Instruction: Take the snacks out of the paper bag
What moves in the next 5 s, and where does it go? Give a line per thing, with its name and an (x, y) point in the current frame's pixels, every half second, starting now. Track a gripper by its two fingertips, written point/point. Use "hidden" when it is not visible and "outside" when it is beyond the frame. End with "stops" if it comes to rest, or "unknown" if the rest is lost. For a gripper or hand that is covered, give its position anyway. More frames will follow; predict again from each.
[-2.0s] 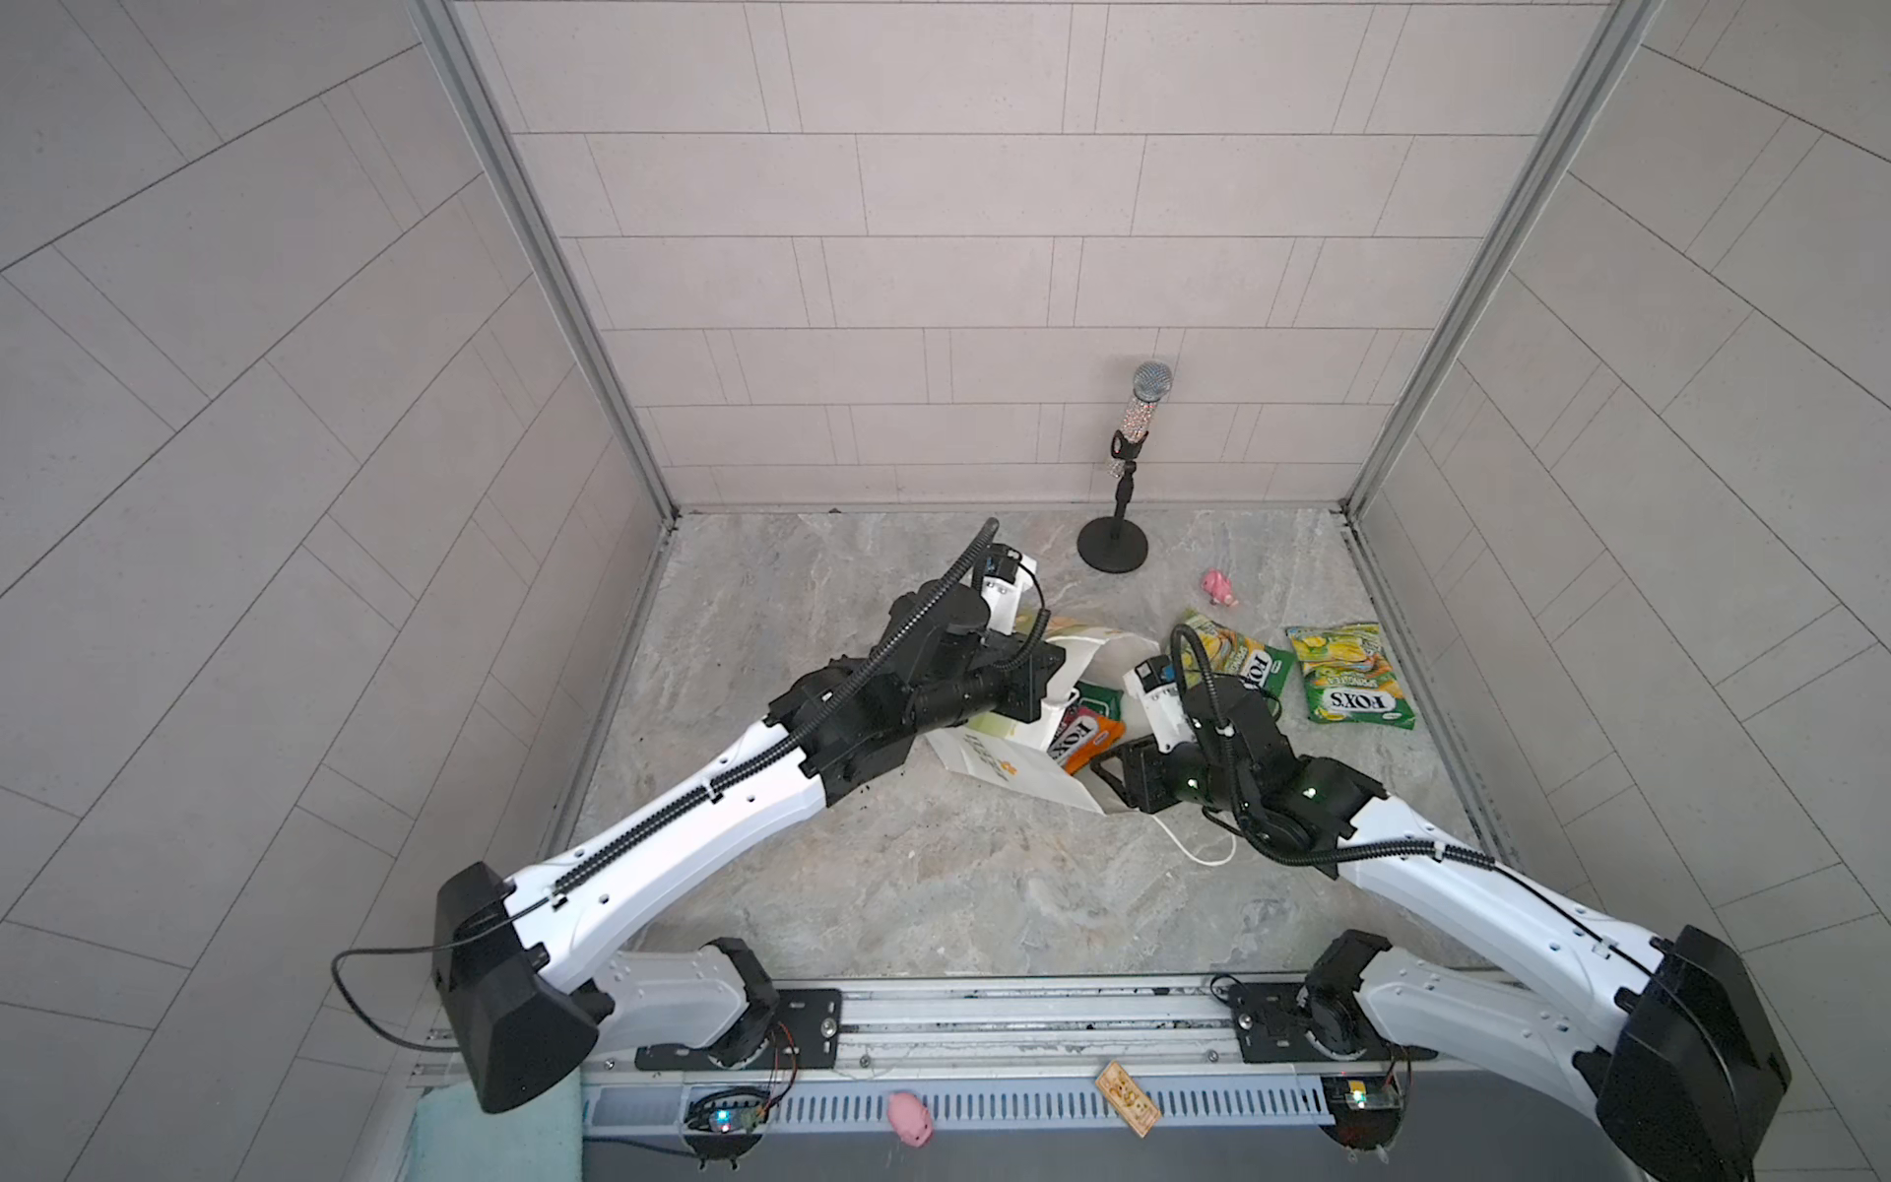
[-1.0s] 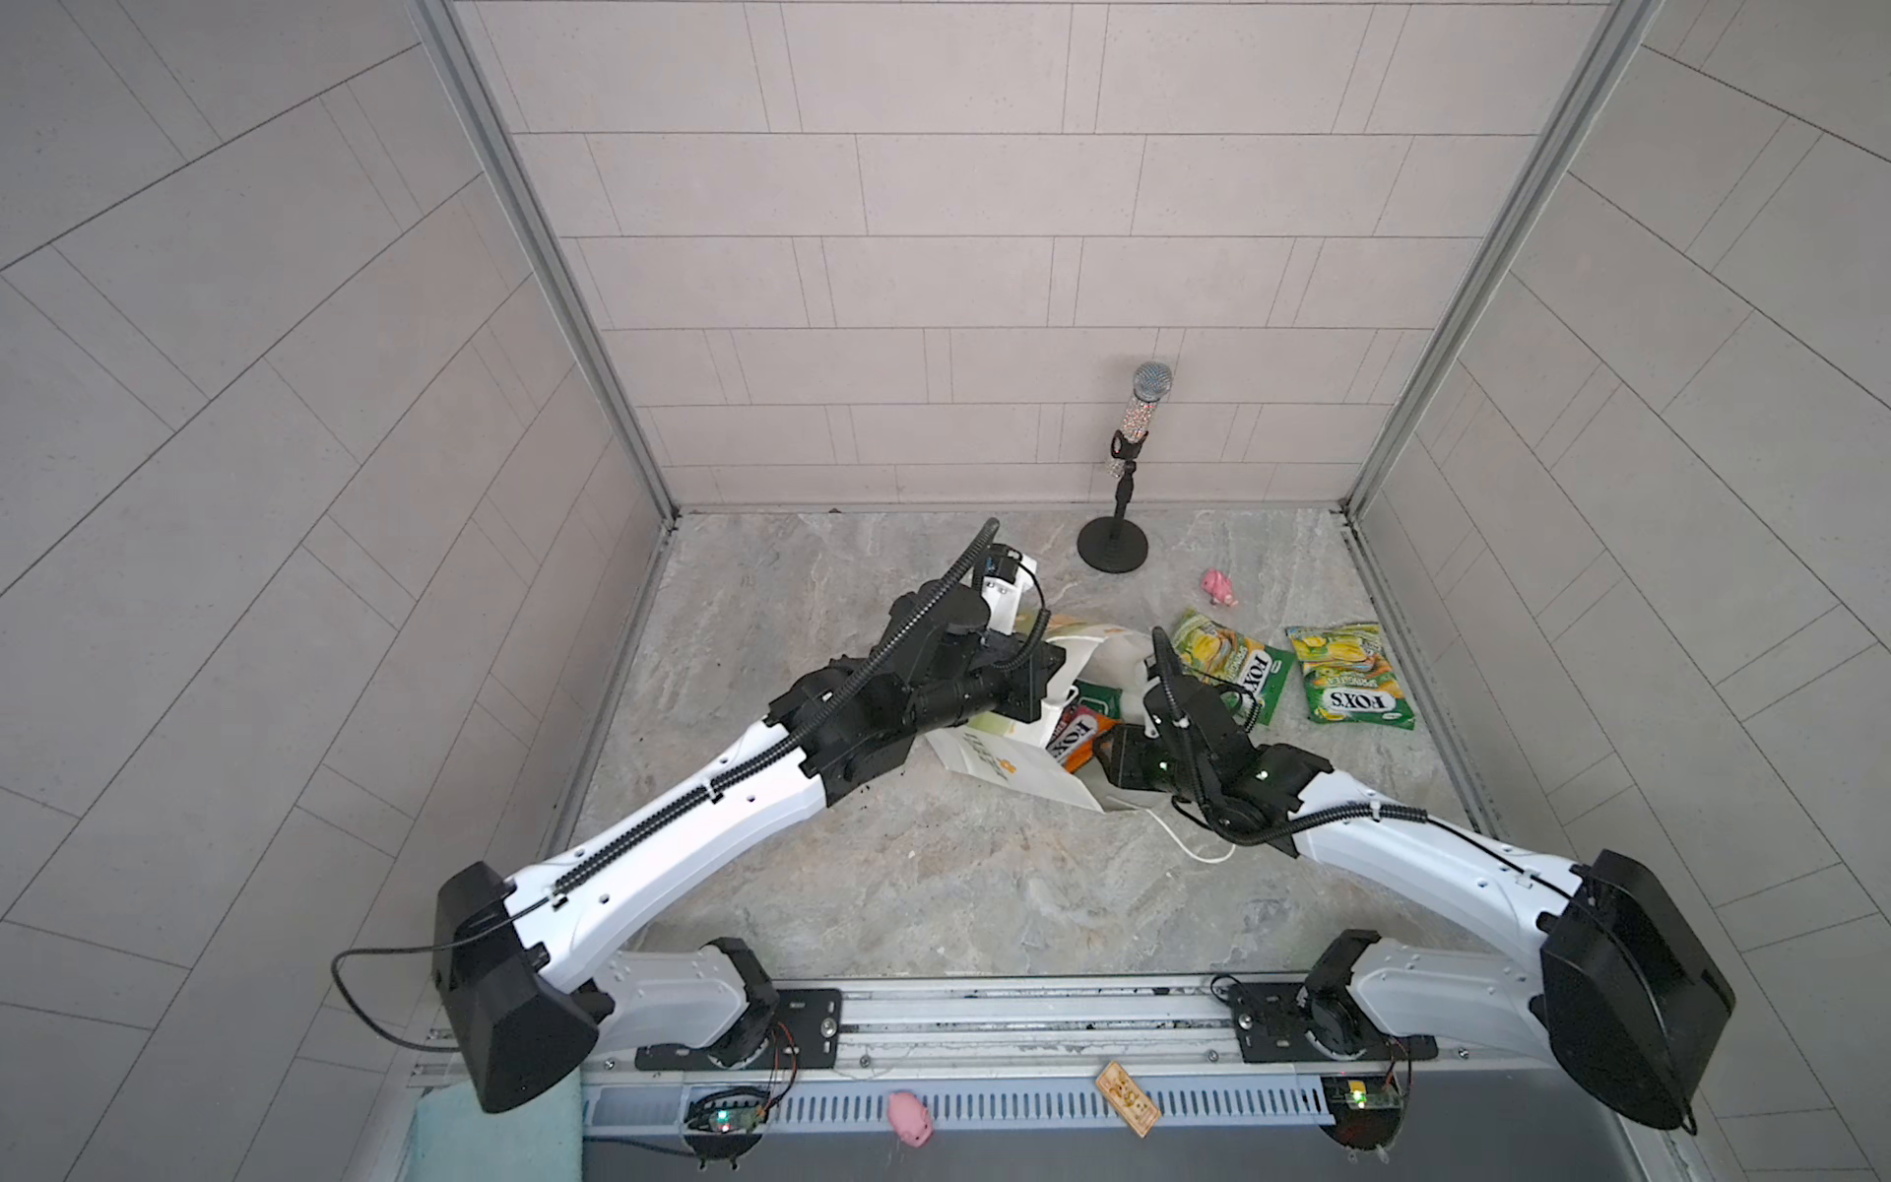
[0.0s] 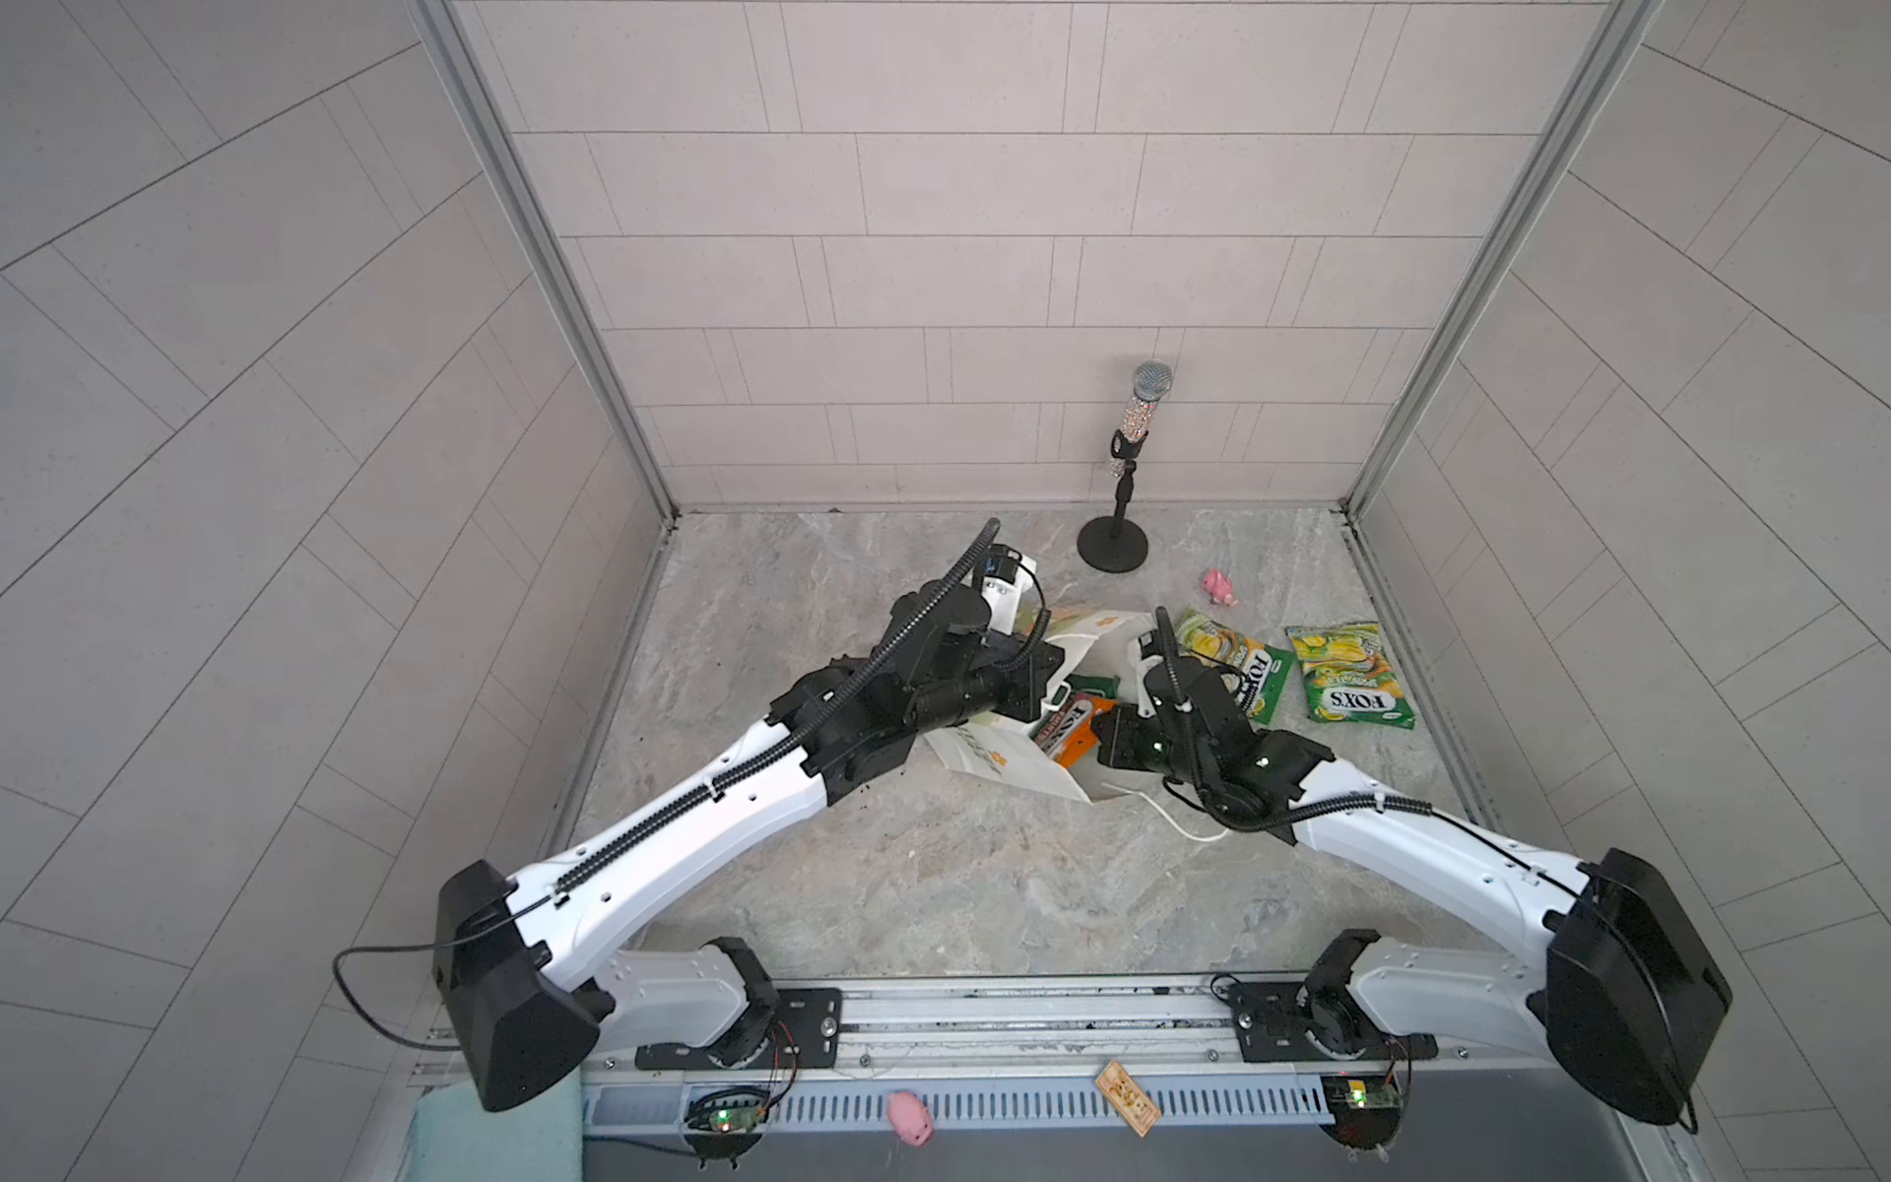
white printed paper bag: (1028, 703) (1028, 697) (1028, 697) (1026, 690) (1023, 675) stops
orange Fox's candy packet: (1073, 724) (1081, 718) (1096, 712) (1120, 699) (1160, 677) (1216, 675) (1209, 713) (1185, 725) (1159, 723) (1174, 749) (1199, 758)
right gripper: (1093, 718)/(1099, 733) (1102, 700)/(1105, 712) (1115, 686)/(1118, 697) (1138, 669)/(1141, 681) (1183, 650)/(1184, 661) (1238, 648)/(1241, 660) (1223, 683)/(1224, 694) (1199, 695)/(1200, 706) (1193, 705)/(1195, 715) (1227, 739)/(1229, 755) (1249, 741)/(1252, 764)

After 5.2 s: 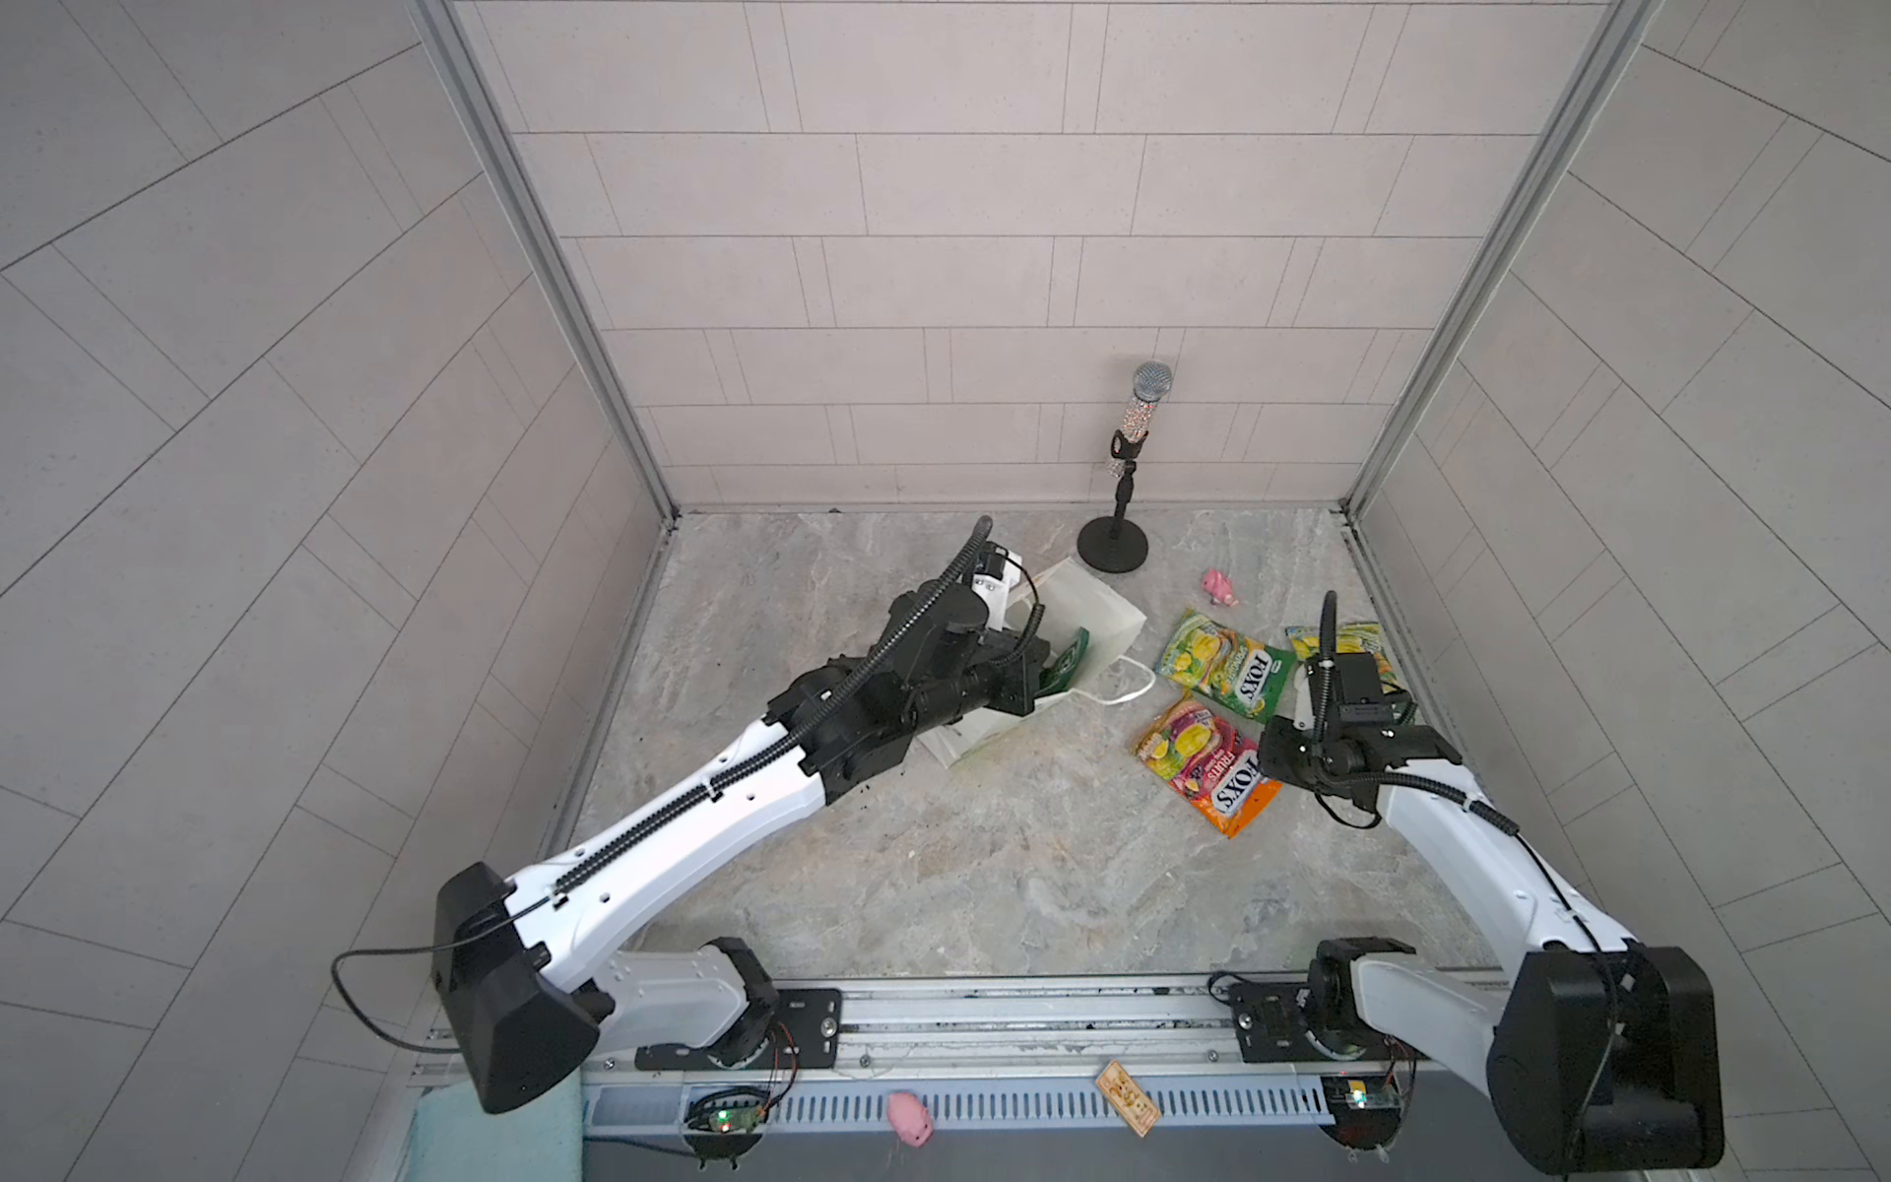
white printed paper bag: (1016, 662) (1035, 677) (1052, 696) (1059, 708) (1066, 723) (1072, 739) stops
dark green REAL crisp packet: (1046, 671) (1055, 685) (1062, 702) (1067, 714) (1072, 726) (1077, 736) (1078, 743) (1078, 746) hidden hidden hidden
left gripper: (1040, 665)/(1034, 674) (1065, 676)/(1059, 684) (1089, 684)/(1083, 693) (1101, 689)/(1095, 698) (1110, 695)/(1104, 704) (1115, 706)/(1109, 715) stops
right gripper: (1259, 742)/(1262, 768) (1235, 696)/(1245, 733) (1191, 680)/(1210, 721) (1132, 724)/(1161, 765) (1097, 764)/(1133, 805) (1103, 787)/(1138, 829) (1101, 790)/(1138, 838) (1084, 784)/(1119, 834) (1077, 776)/(1108, 824) (1075, 768)/(1103, 813) (1073, 761)/(1097, 803)

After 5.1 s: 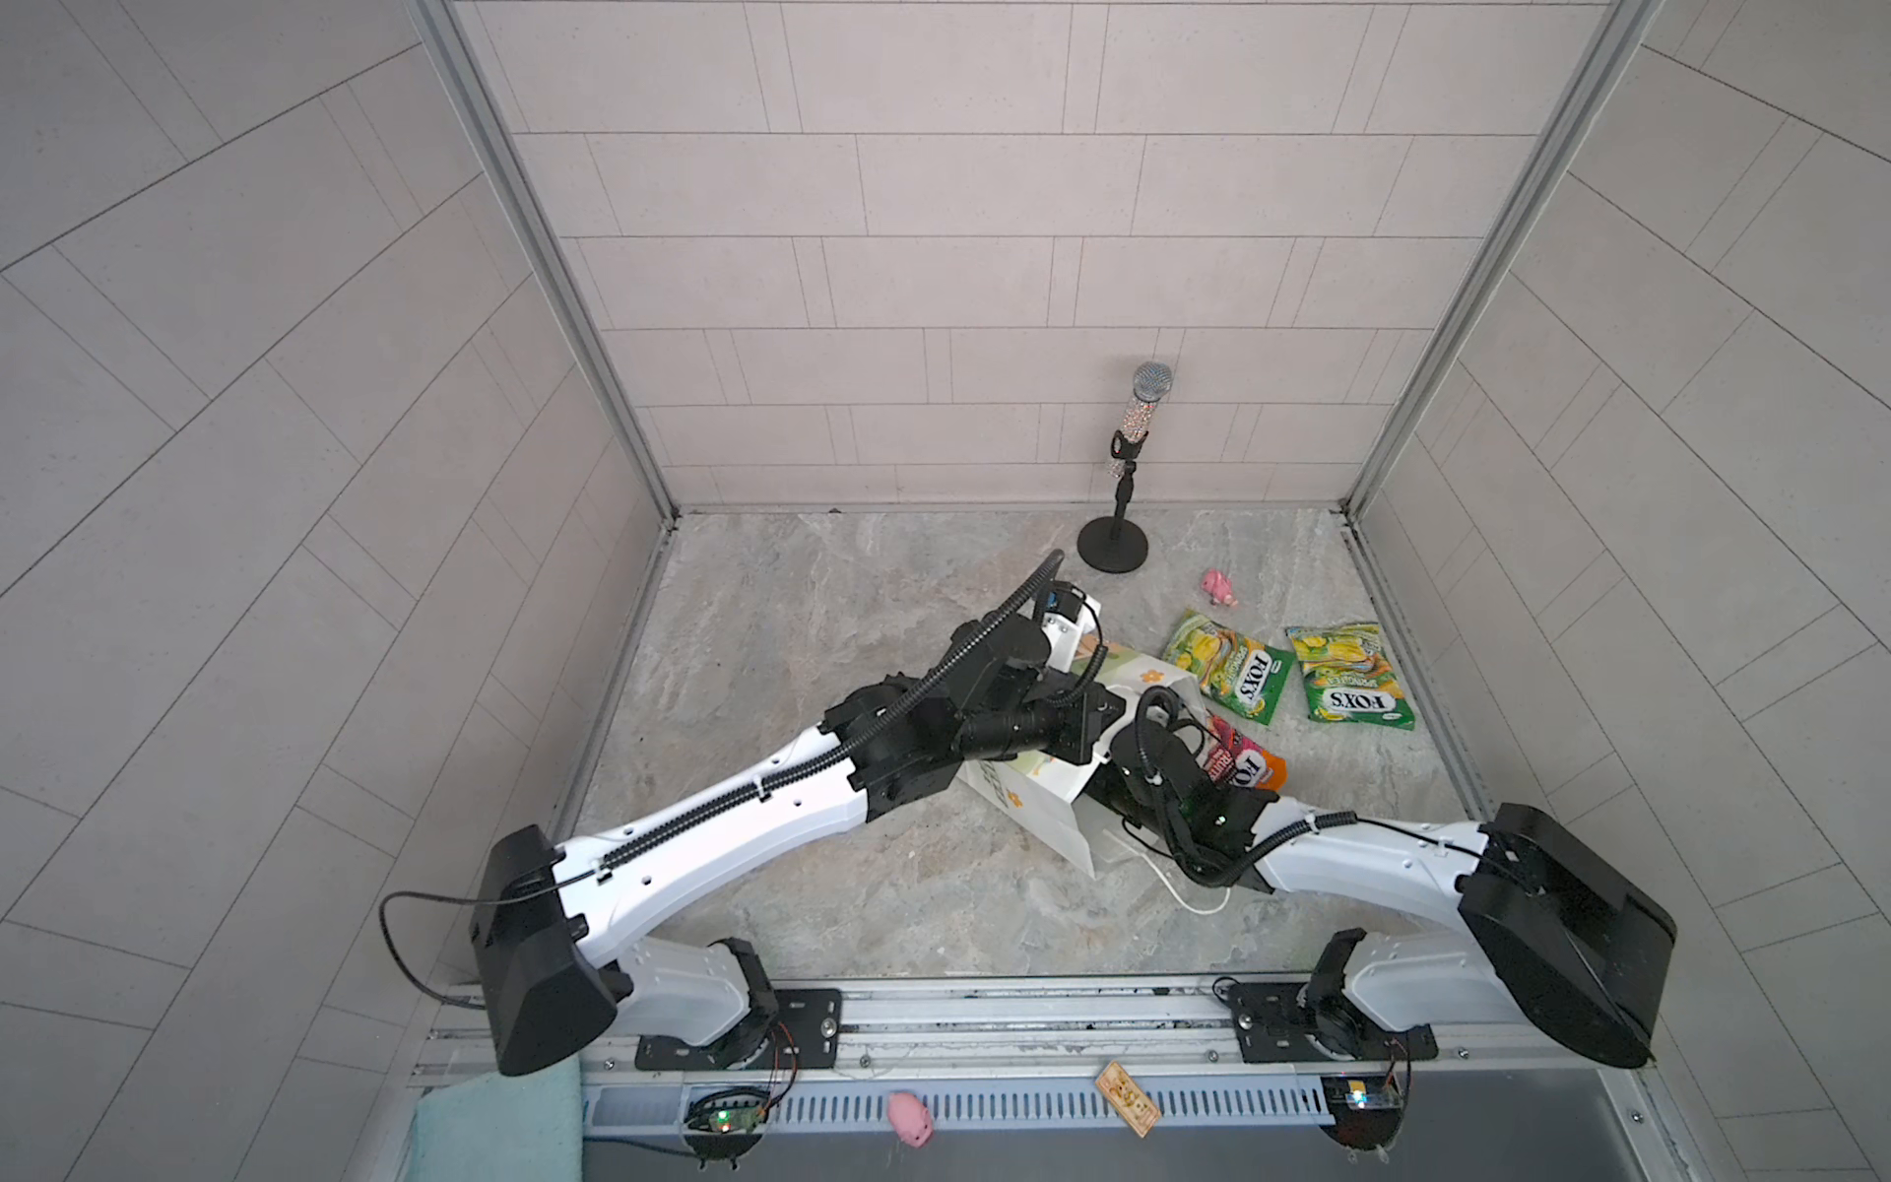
white printed paper bag: (1075, 748) (1075, 741) (1072, 736) (1066, 731) (1060, 726) (1058, 724) (1058, 724) (1058, 719) (1058, 709) (1040, 695) (1018, 682)
dark green REAL crisp packet: hidden hidden hidden hidden (1075, 727) (1074, 727) (1073, 727) (1068, 725) (1069, 715) (1059, 696) (1045, 676)
left gripper: (1123, 706)/(1117, 715) (1121, 706)/(1115, 715) (1115, 706)/(1109, 715) (1107, 706)/(1101, 715) (1099, 706)/(1094, 715) (1096, 706)/(1090, 715) (1096, 706)/(1090, 715) (1094, 706)/(1088, 715) (1084, 706)/(1078, 715) (1059, 684)/(1053, 693) (1032, 657)/(1026, 666)
right gripper: (1073, 759)/(1096, 801) (1058, 747)/(1079, 790) (1058, 739)/(1076, 780) (1068, 734)/(1080, 770) (1078, 729)/(1085, 760) (1078, 726)/(1086, 756) (1074, 724)/(1085, 756) (1063, 719)/(1072, 747) (1066, 702)/(1072, 721) (1056, 676)/(1061, 692) (1042, 650)/(1046, 664)

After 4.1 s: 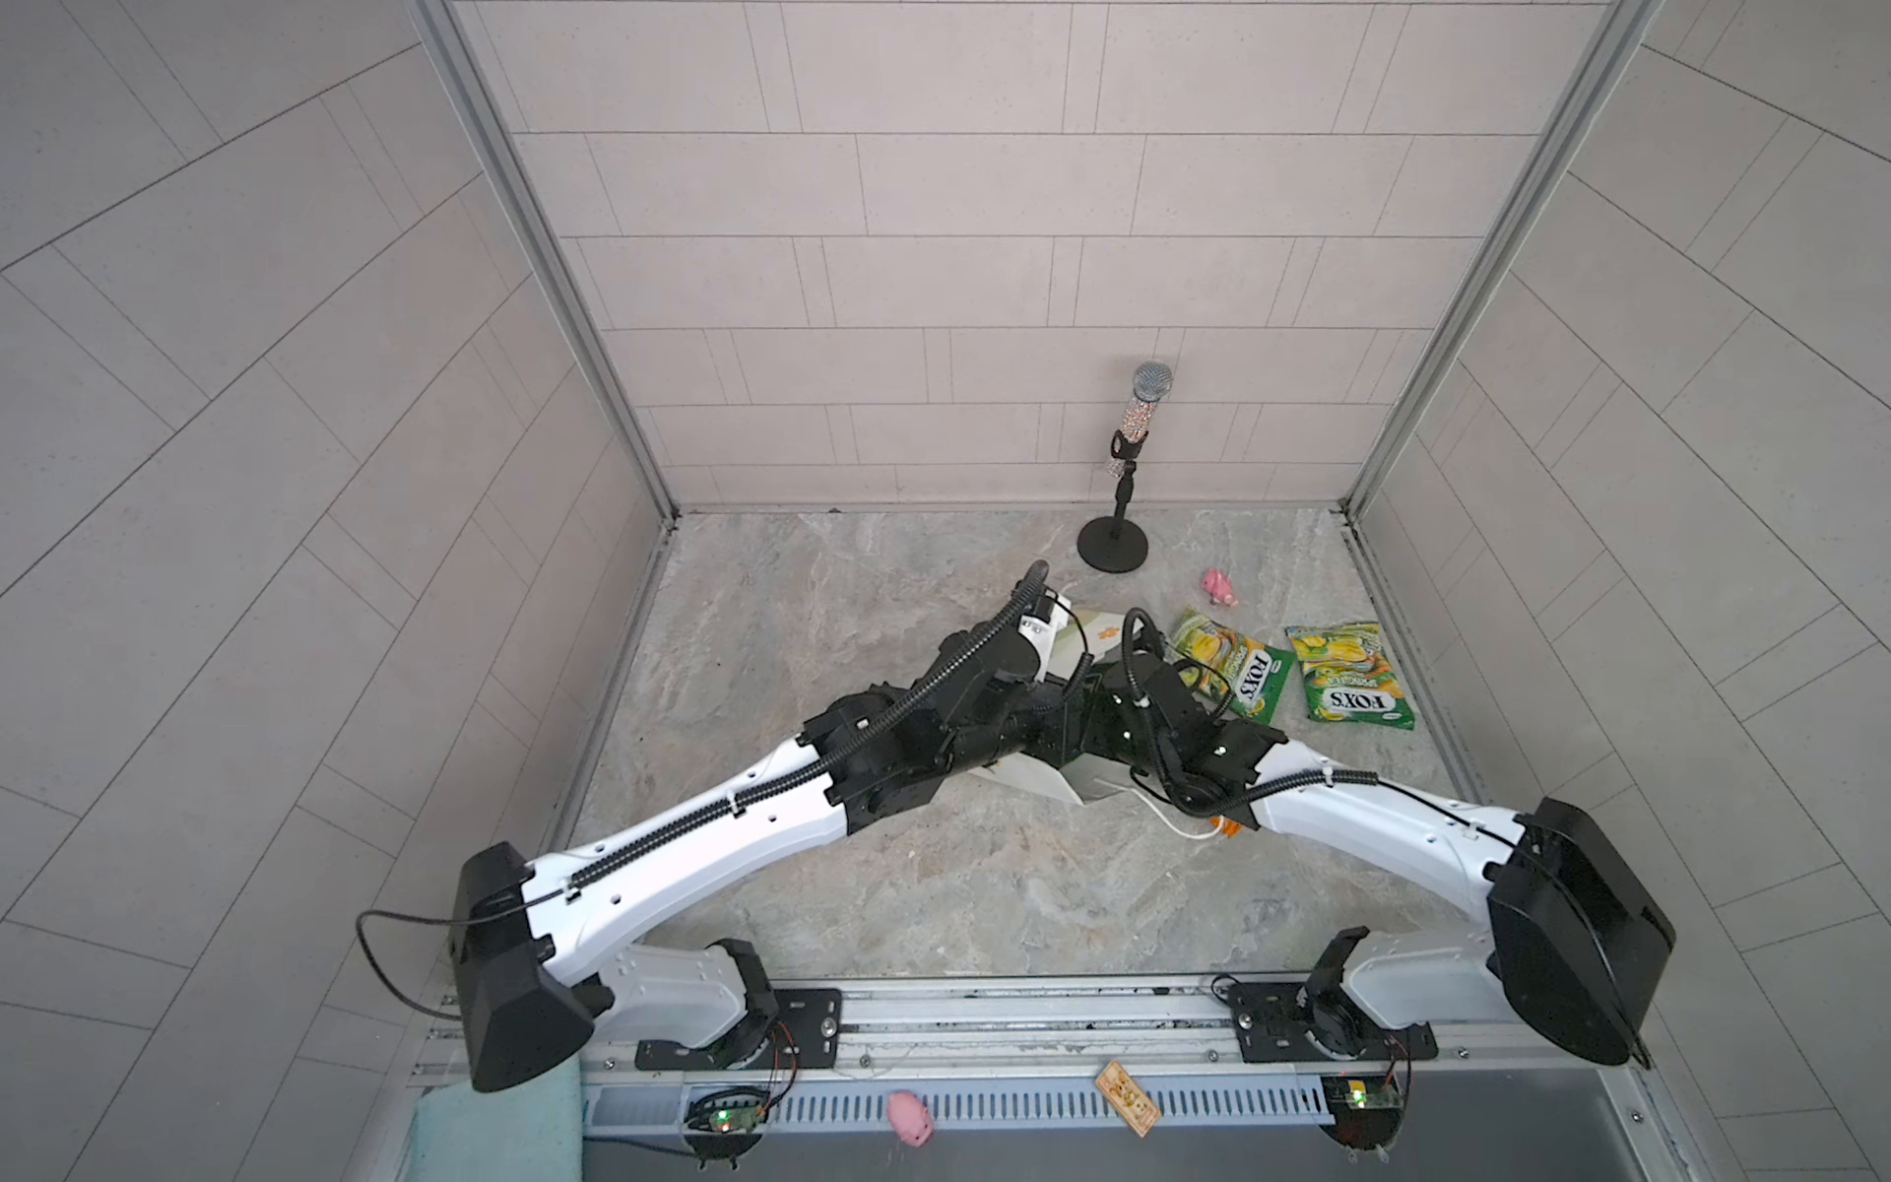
white printed paper bag: (1058, 706) (1036, 693) (1014, 679) (983, 665) (926, 658) (920, 668) (913, 668) (906, 668) (897, 671) (887, 680) (882, 680)
dark green REAL crisp packet: (1070, 712) (1056, 692) (1042, 672) (1017, 648) (955, 607) (954, 585) (1039, 554) (1125, 524) (1144, 530) (1064, 591) (1062, 633)
left gripper: (1081, 706)/(1075, 715) (1054, 679)/(1048, 688) (1026, 651)/(1021, 660) (989, 626)/(983, 635) (914, 612)/(909, 621) (897, 613)/(891, 622) (891, 618)/(885, 627) (884, 623)/(878, 632) (878, 629)/(872, 638) stops
right gripper: (1067, 697)/(1073, 715) (1053, 671)/(1058, 687) (1039, 645)/(1043, 658) (1016, 615)/(1019, 626) (961, 566)/(964, 578) (955, 526)/(957, 538) (1044, 498)/(1046, 510) (1134, 469)/(1135, 481) (1158, 478)/(1159, 490) (1084, 544)/(1087, 556) (1089, 579)/(1092, 591)

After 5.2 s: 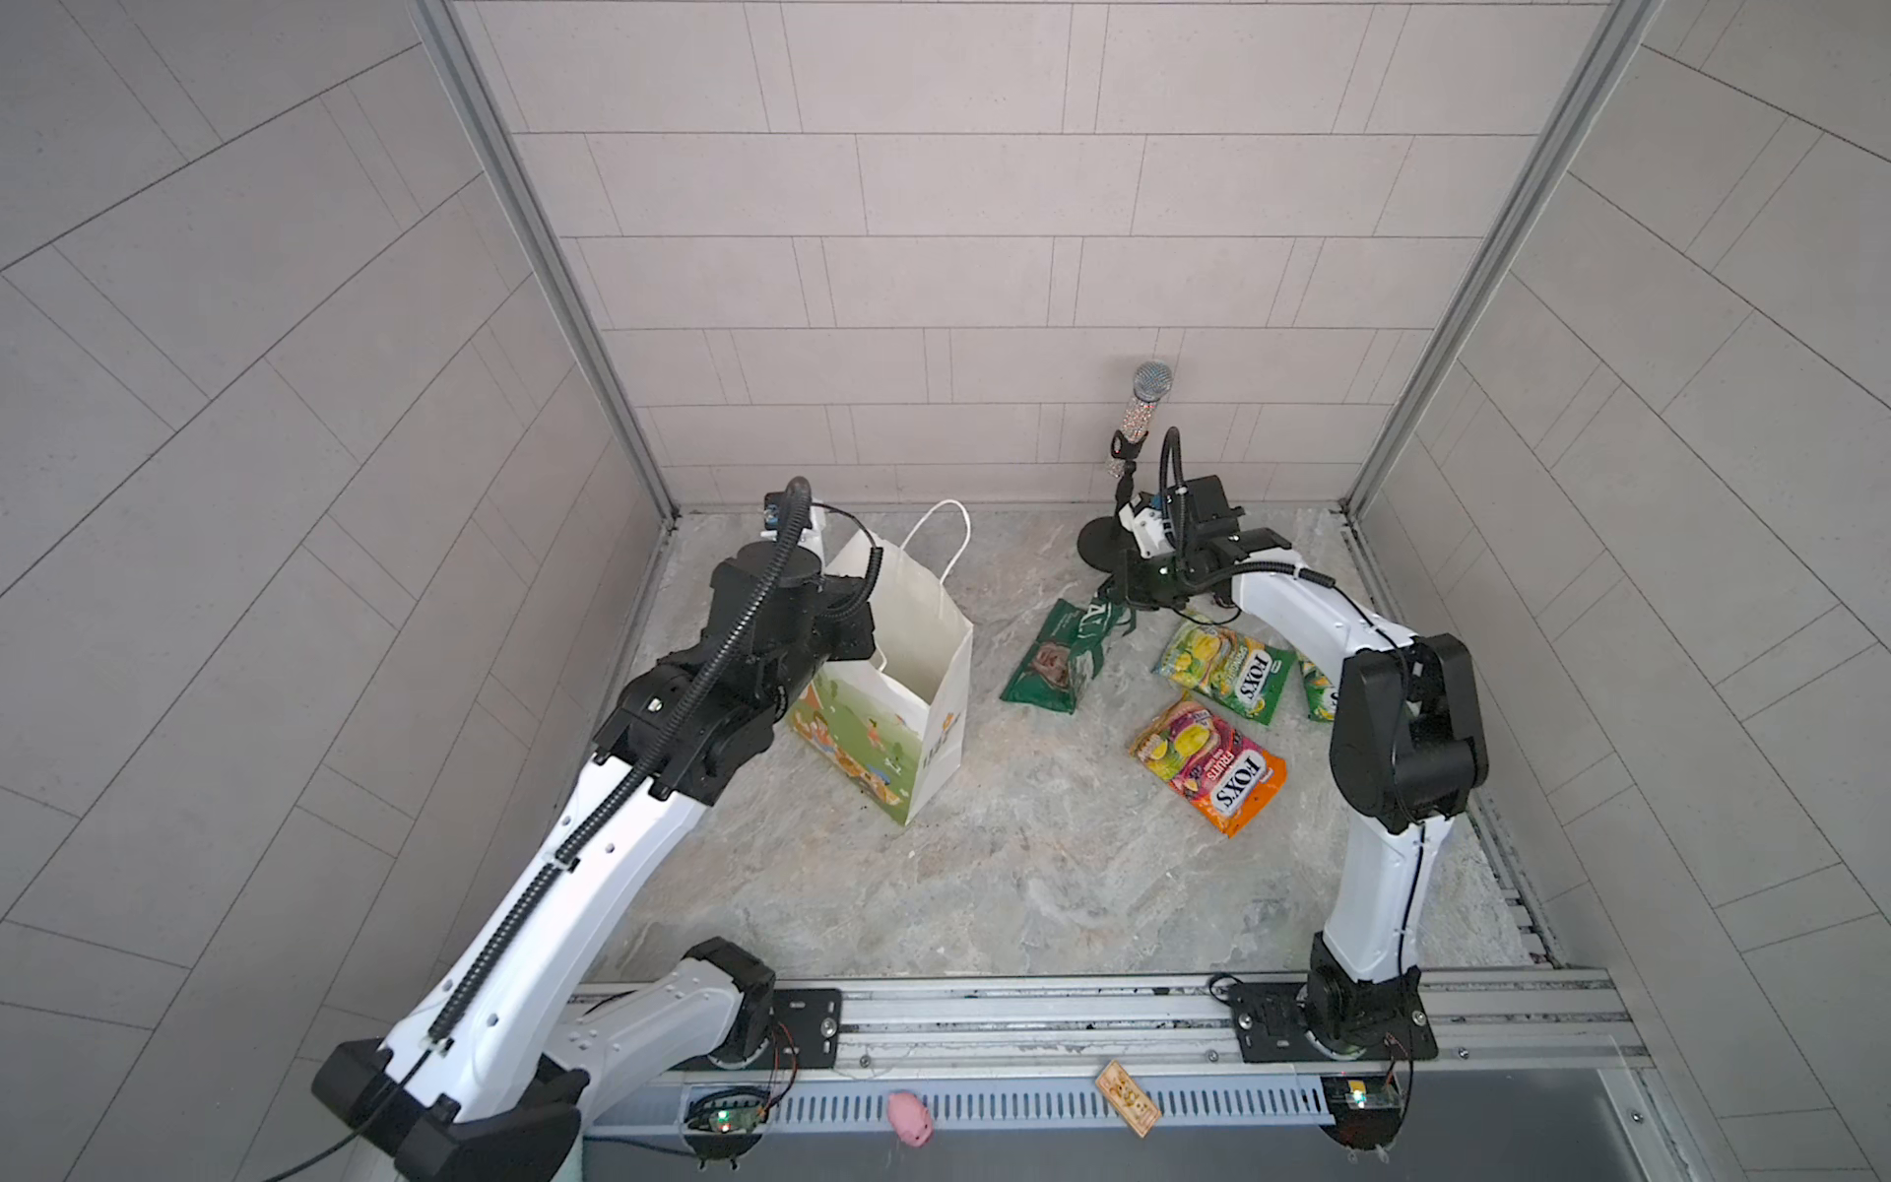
white printed paper bag: (880, 680) (880, 680) (879, 680) (878, 680) (878, 682) (890, 668) (897, 648) (910, 637) (946, 654) (948, 661) (963, 683)
dark green REAL crisp packet: (1067, 647) (1052, 645) (1037, 643) (1022, 641) (1046, 650) stops
left gripper: (869, 629)/(863, 638) (870, 629)/(864, 638) (871, 629)/(865, 638) (872, 629)/(866, 638) (865, 621)/(857, 636) (836, 581)/(827, 611) (867, 567)/(841, 610) (912, 577)/(875, 625) (958, 640)/(941, 664) (975, 646)/(964, 662) (992, 673)/(983, 686)
right gripper: (1102, 591)/(1105, 603) (1093, 591)/(1096, 603) (1084, 591)/(1087, 603) (1075, 591)/(1078, 603) (1113, 587)/(1119, 611) (1138, 583)/(1144, 615) (1133, 611)/(1145, 645) (1125, 638)/(1145, 674) (1107, 645)/(1138, 686) (1027, 691)/(1069, 732) (1008, 731)/(1050, 772)

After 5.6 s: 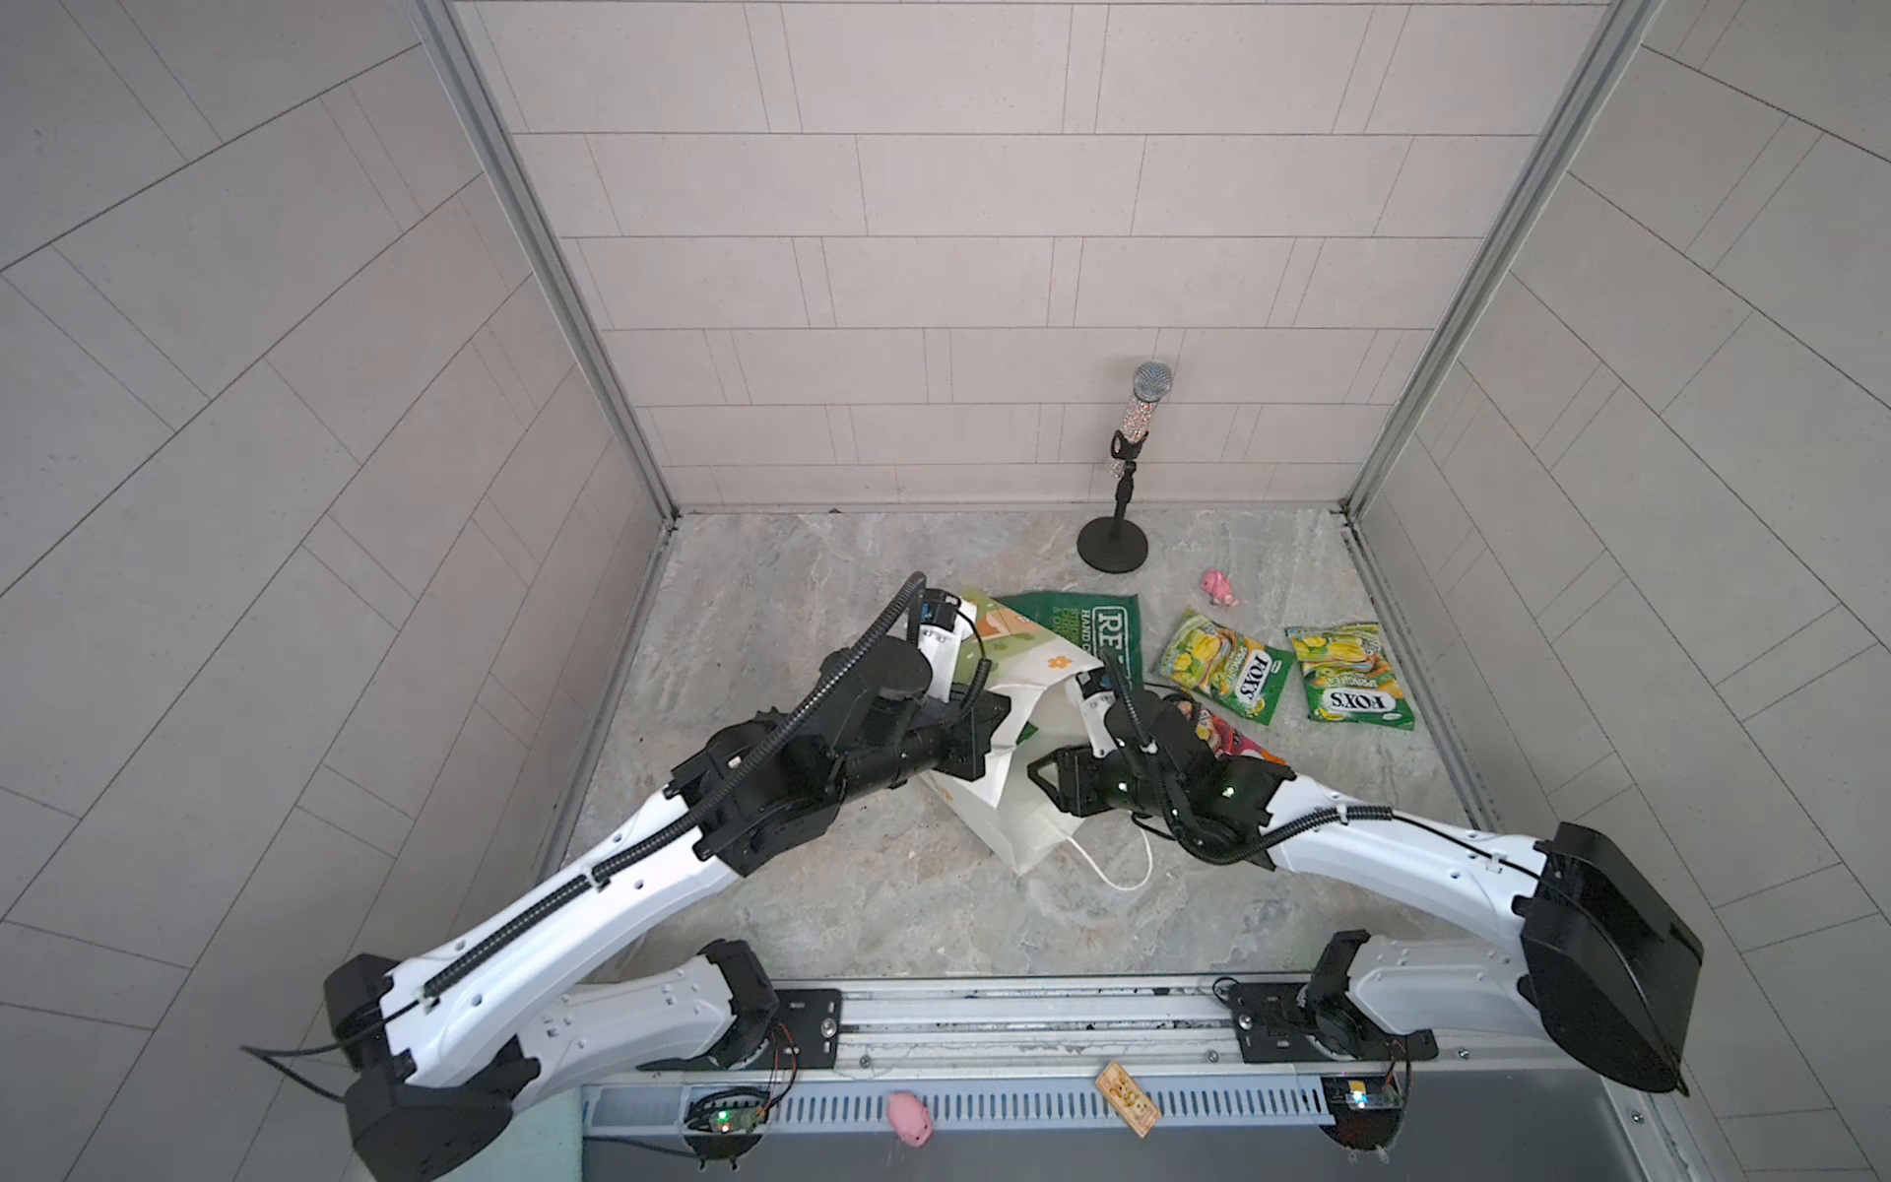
white printed paper bag: (1008, 727) (1011, 727) (1011, 727) (1013, 726) (1013, 724) (1013, 716) (1008, 715) (997, 710) (987, 697) (972, 678) (972, 683)
yellow-green Fox's candy packet: (1011, 730) (1011, 733) (1011, 733) hidden hidden hidden hidden (1008, 709) (1031, 686) (1158, 635) (1229, 656)
left gripper: (1008, 703)/(999, 715) (1005, 698)/(997, 710) (1000, 691)/(994, 702) (1006, 689)/(1000, 700) (1011, 689)/(1004, 700) (1016, 691)/(1010, 703) (1000, 690)/(994, 702) (983, 690)/(977, 702) (972, 694)/(966, 706) (939, 695)/(933, 707) (913, 697)/(907, 709)
right gripper: (1028, 765)/(1064, 810) (1017, 759)/(1050, 808) (1002, 760)/(1026, 813) (1003, 743)/(1018, 796) (996, 739)/(1011, 789) (988, 731)/(1003, 771) (991, 730)/(999, 754) (1012, 717)/(1015, 731) (1052, 686)/(1055, 697) (1171, 638)/(1172, 650) (1235, 659)/(1238, 671)

